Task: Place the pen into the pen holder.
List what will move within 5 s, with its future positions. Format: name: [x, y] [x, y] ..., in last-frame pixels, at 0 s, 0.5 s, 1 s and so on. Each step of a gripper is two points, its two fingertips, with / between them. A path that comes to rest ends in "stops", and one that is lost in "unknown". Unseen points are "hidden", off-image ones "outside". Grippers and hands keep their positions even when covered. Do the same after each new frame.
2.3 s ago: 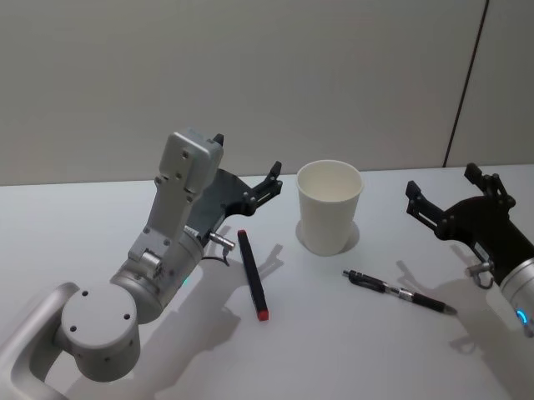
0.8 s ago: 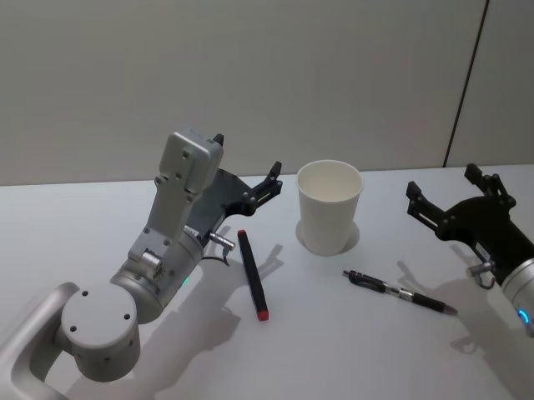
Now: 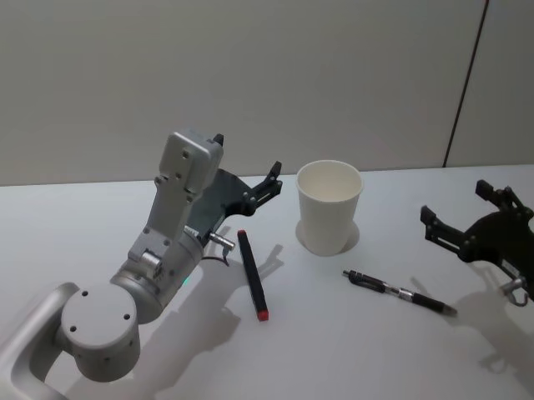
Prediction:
robot's right gripper: [424, 210]/[477, 184] [417, 250]/[464, 215] [408, 277]/[450, 241] [396, 288]/[436, 253] [385, 292]/[423, 258] [376, 297]/[413, 263] [372, 297]/[404, 267] [373, 296]/[400, 270] [373, 291]/[394, 271] [381, 281]/[388, 274] [383, 277]/[388, 272]

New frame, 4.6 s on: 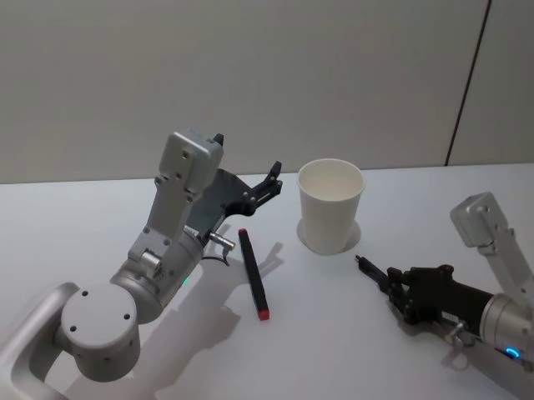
black ballpoint pen: [400, 294] [402, 290] [419, 242] [450, 174] [455, 131] [426, 127] [395, 126] [372, 121] [351, 120] [333, 124] [322, 135]
robot's right gripper: [382, 280]/[388, 274] [384, 275]/[390, 270] [406, 227]/[412, 223] [442, 158]/[450, 155] [455, 99]/[463, 96] [418, 109]/[426, 106] [386, 108]/[394, 105] [365, 102]/[373, 98] [342, 103]/[349, 99] [325, 105]/[332, 101] [314, 116]/[321, 112]

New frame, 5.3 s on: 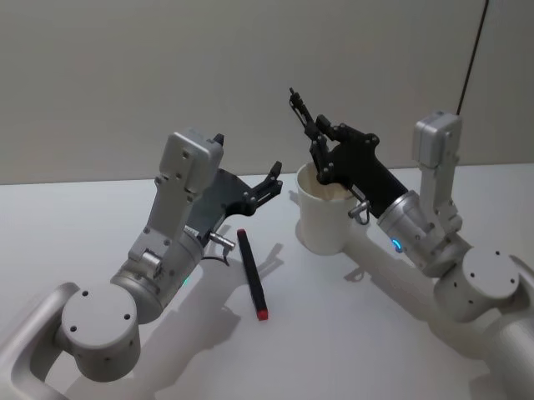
black ballpoint pen: [317, 143] [315, 169] [313, 195] [312, 201] stops
robot's left gripper: [221, 140]/[275, 168] [221, 140]/[275, 168] [221, 140]/[275, 168] [221, 140]/[275, 168] [221, 140]/[275, 168] [221, 140]/[275, 168] [221, 140]/[275, 168] [221, 140]/[275, 168] [221, 140]/[275, 168] [221, 148]/[275, 175] [220, 174]/[274, 200]
robot's right gripper: [309, 124]/[316, 120] [304, 134]/[311, 129] [291, 141]/[317, 124] [285, 146]/[330, 117] [323, 129]/[372, 109] [338, 134]/[388, 115] [371, 155]/[423, 138] [400, 176]/[455, 158] [411, 185]/[468, 167] stops

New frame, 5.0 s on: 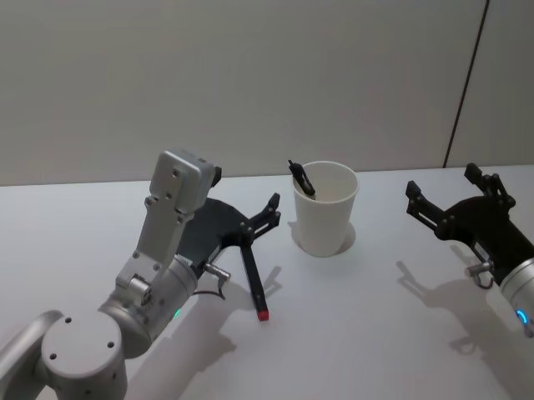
robot's left gripper: [220, 174]/[274, 200] [226, 208]/[279, 233] [241, 237]/[292, 260] [246, 255]/[297, 276] [239, 261]/[290, 281] [237, 261]/[288, 282] [238, 265]/[288, 287] [232, 269]/[283, 289] [228, 271]/[277, 289] [228, 273]/[273, 288] [229, 272]/[269, 286]

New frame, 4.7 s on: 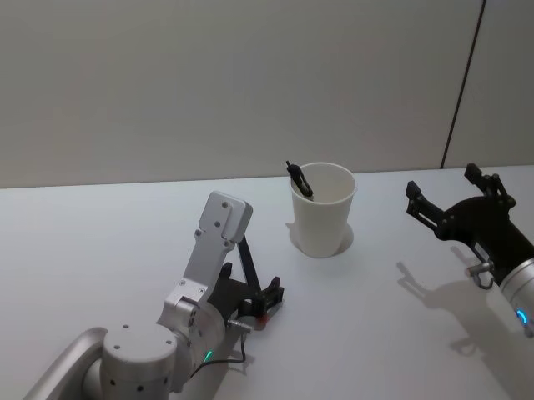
black marker with red ends: [253, 275] [253, 275] [249, 275] [247, 269] [239, 252] [223, 219] [208, 173] [216, 142] [242, 131] [281, 155] [320, 179]
robot's left gripper: [228, 273]/[272, 288] [229, 272]/[267, 285] [237, 273]/[257, 281] [241, 274]/[251, 278] [236, 262]/[246, 265] [218, 225]/[229, 228] [197, 180]/[209, 182] [202, 144]/[214, 147] [234, 140]/[244, 144] [281, 168]/[290, 175] [309, 190]/[318, 198]

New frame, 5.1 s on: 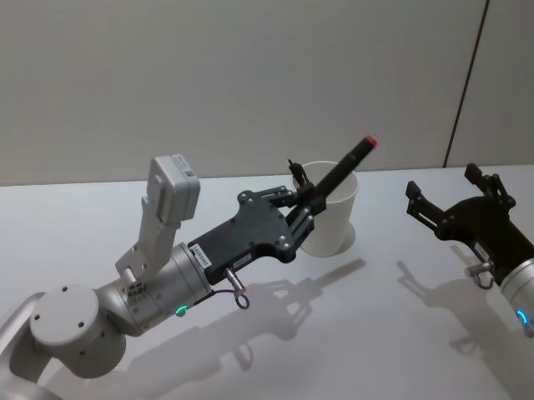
black marker with red ends: [328, 183] [338, 187] [343, 187] stops
robot's left gripper: [313, 191]/[321, 200] [325, 196]/[333, 206] stops
robot's right gripper: [410, 185]/[467, 167] [410, 185]/[467, 167] [410, 185]/[467, 167] [414, 189]/[470, 172] [417, 187]/[468, 171] [398, 190]/[439, 178] [376, 185]/[411, 182] [353, 171]/[382, 182] [333, 167]/[360, 183] [327, 166]/[352, 186] [334, 162]/[358, 183]

